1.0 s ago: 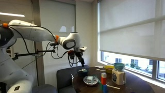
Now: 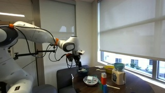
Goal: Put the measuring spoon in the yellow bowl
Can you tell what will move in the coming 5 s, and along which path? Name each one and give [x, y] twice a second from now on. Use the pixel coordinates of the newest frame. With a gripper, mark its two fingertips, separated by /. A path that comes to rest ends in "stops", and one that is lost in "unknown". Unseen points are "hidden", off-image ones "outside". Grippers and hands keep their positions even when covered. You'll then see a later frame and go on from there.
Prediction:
teal measuring spoon with black handle: [83, 72] [83, 72] [83, 72] [83, 72] [83, 72] [85, 70] [87, 61] [90, 60] [98, 58] [101, 60] [104, 63]
dark blue bowl: [83, 72] [83, 72] [83, 72] [83, 72] [83, 72] [86, 71] [87, 72] stops
white plastic utensil: [82, 70] [82, 70] [82, 70] [82, 70] [82, 70] hidden [88, 72] stops
gripper: [80, 70]/[78, 66] [79, 74]/[76, 70] [79, 74]/[78, 71] [80, 72]/[79, 71] [80, 73]/[79, 71] [80, 71]/[80, 71] [82, 62]/[82, 61] [84, 60]/[84, 59] [93, 58]/[93, 57] [95, 59]/[95, 58] [99, 61]/[99, 61]

